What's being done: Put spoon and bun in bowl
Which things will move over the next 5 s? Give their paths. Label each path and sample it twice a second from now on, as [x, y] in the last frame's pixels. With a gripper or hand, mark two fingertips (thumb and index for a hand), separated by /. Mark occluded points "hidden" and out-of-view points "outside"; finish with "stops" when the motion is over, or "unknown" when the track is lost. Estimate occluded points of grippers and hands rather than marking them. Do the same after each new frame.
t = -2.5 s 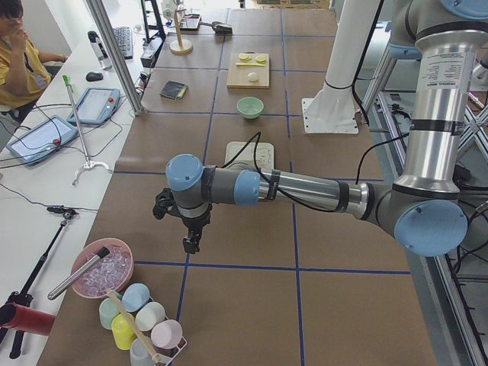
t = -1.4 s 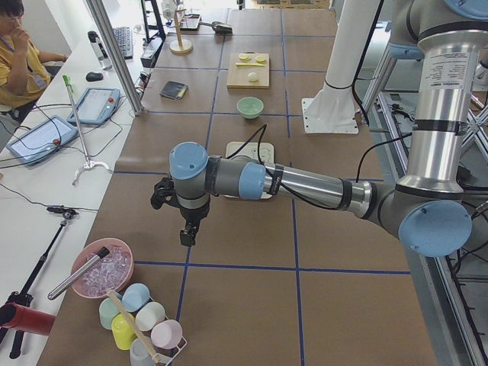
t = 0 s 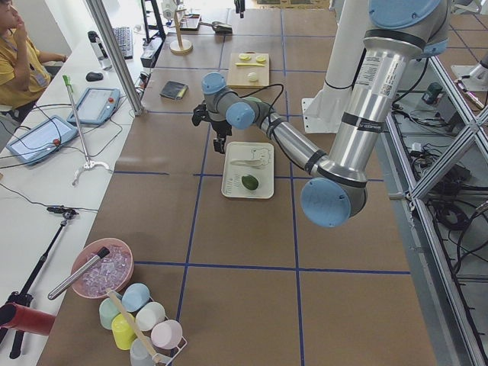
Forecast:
white spoon: [249, 162] [249, 162] [249, 162] [249, 162] [249, 162] [249, 162] [250, 153] [250, 134] [251, 116] [248, 112] [245, 107]
human hand (person's right) on the left: [15, 21]/[13, 9] [17, 23]/[16, 12] [18, 26]/[19, 14] [16, 24]/[18, 13] [15, 24]/[16, 13] [17, 27]/[15, 16] [18, 28]/[16, 18] [18, 27]/[18, 18] [19, 27]/[20, 18] [21, 29]/[21, 22] [23, 32]/[23, 25]
robot's left gripper: [223, 152]/[230, 136] [224, 148]/[229, 133] [223, 159]/[227, 145] [228, 164]/[232, 150] [233, 168]/[237, 155] [237, 166]/[240, 156] [239, 160]/[239, 157] [237, 138]/[238, 136] [240, 116]/[241, 114] [242, 100]/[243, 98] [240, 101]/[241, 98]

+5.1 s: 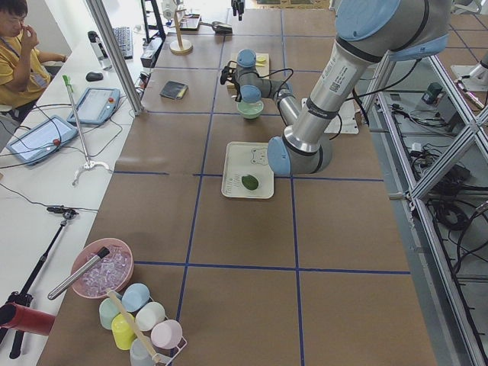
human hand (person's right) on the left: [24, 32]/[23, 26] [31, 39]/[33, 35] [38, 47]/[43, 45] outside outside outside outside outside outside outside outside
robot's left gripper: [240, 101]/[240, 98] [237, 100]/[239, 97] [233, 108]/[237, 97] [221, 120]/[226, 109] [215, 125]/[221, 115] [215, 125]/[221, 113] [214, 124]/[220, 113] [213, 125]/[220, 114] [211, 123]/[217, 112] stops
robot's right gripper: [243, 21]/[238, 17] [243, 22]/[238, 18] [243, 27]/[238, 23] [245, 51]/[243, 45] [255, 75]/[255, 69] [256, 80]/[256, 73] [255, 80]/[255, 74] [255, 80]/[255, 76] [253, 79]/[253, 79] [250, 88]/[250, 87] [252, 96]/[253, 94]

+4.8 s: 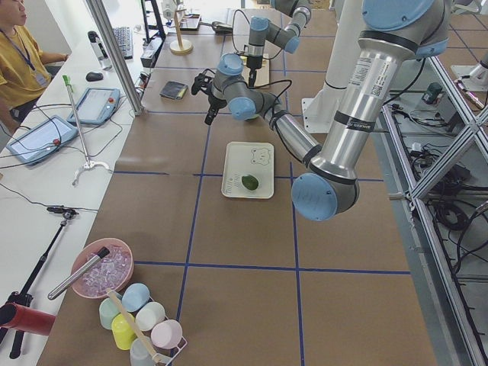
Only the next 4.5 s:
robot's left gripper: [208, 124]/[215, 112] [208, 124]/[215, 111] [209, 129]/[216, 117] [202, 148]/[212, 136] [183, 188]/[201, 174] [191, 230]/[207, 209] [191, 237]/[206, 215] [193, 244]/[207, 222] [203, 253]/[211, 228] [203, 255]/[211, 229]
robot's right gripper: [251, 94]/[252, 93] [252, 98]/[253, 94] [249, 93]/[251, 88] [242, 69]/[243, 62] [240, 38]/[239, 31] [244, 16]/[241, 10] [248, 10]/[244, 4] stops

